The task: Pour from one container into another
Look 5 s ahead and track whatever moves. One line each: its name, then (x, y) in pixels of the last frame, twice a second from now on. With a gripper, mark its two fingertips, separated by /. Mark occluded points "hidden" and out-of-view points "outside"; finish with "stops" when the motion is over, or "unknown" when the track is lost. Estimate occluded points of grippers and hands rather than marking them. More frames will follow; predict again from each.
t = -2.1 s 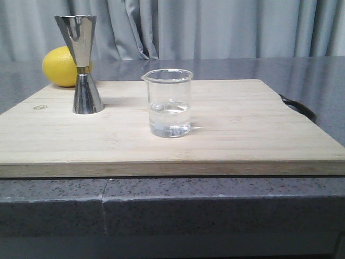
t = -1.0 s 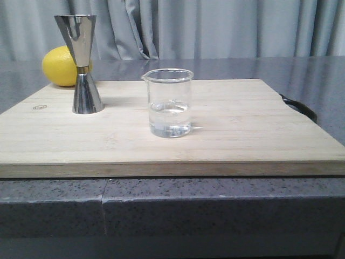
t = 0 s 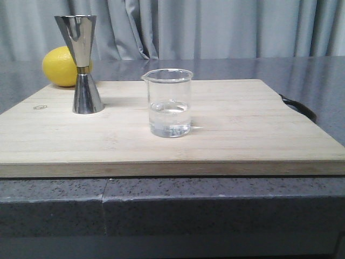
robot's left gripper: outside outside outside outside outside outside (13, 38)/(28, 36) (46, 49)/(47, 48) (54, 62)/(55, 66) (87, 71)/(92, 76) (98, 64)/(105, 68)

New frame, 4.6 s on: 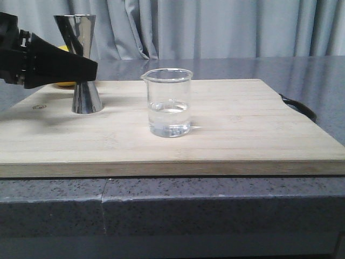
steel double jigger: (81, 65) (81, 65) (81, 57) (81, 45) (81, 36) (81, 31) stops
robot's left gripper: (92, 70)/(97, 74) (98, 63)/(105, 67) (99, 61)/(103, 62) (110, 38)/(114, 39) (107, 10)/(111, 10) stops
robot's right gripper: outside outside outside outside outside outside outside (268, 26)/(301, 17) (210, 87)/(257, 76) (163, 89)/(216, 74) (139, 98)/(193, 84)

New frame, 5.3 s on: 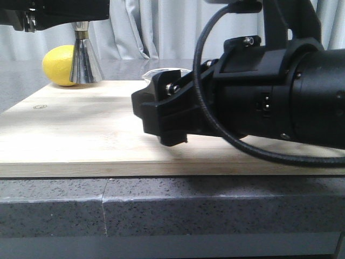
small glass beaker: (169, 103) (171, 94) hidden hidden hidden hidden hidden hidden hidden hidden hidden
robot's right gripper: (137, 96)/(186, 84) (146, 93)/(178, 85) outside/(226, 1) outside outside outside outside outside outside outside outside

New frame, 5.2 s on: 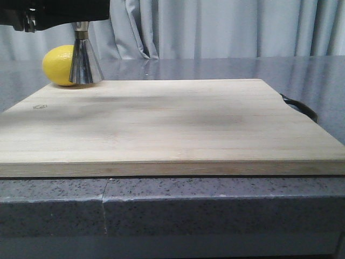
small glass beaker: hidden hidden hidden hidden (253, 22) (242, 42) (238, 61) (240, 69) stops
robot's right gripper: outside outside outside outside outside (225, 43)/(247, 42) (225, 57)/(246, 56) (225, 64)/(246, 62) (227, 74)/(260, 70) (288, 71)/(331, 65) (334, 24)/outside

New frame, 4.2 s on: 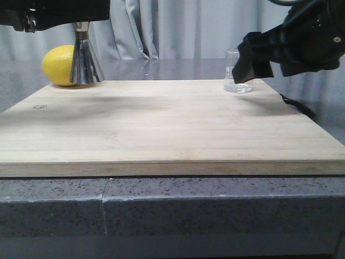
steel double jigger: (81, 30) (81, 30) (81, 30) (86, 30) (98, 33) (104, 44) (107, 59) (108, 63) stops
robot's left gripper: (107, 10)/(111, 11) (107, 10)/(111, 11) (107, 10)/(111, 11) (110, 10)/(114, 10) (122, 0)/(126, 1) (130, 34)/(133, 35) (131, 46)/(135, 47) (130, 46)/(136, 48) (110, 42)/(116, 50) outside outside
robot's right gripper: (239, 75)/(274, 70) (314, 49)/outside (343, 29)/outside outside outside outside outside outside outside outside outside

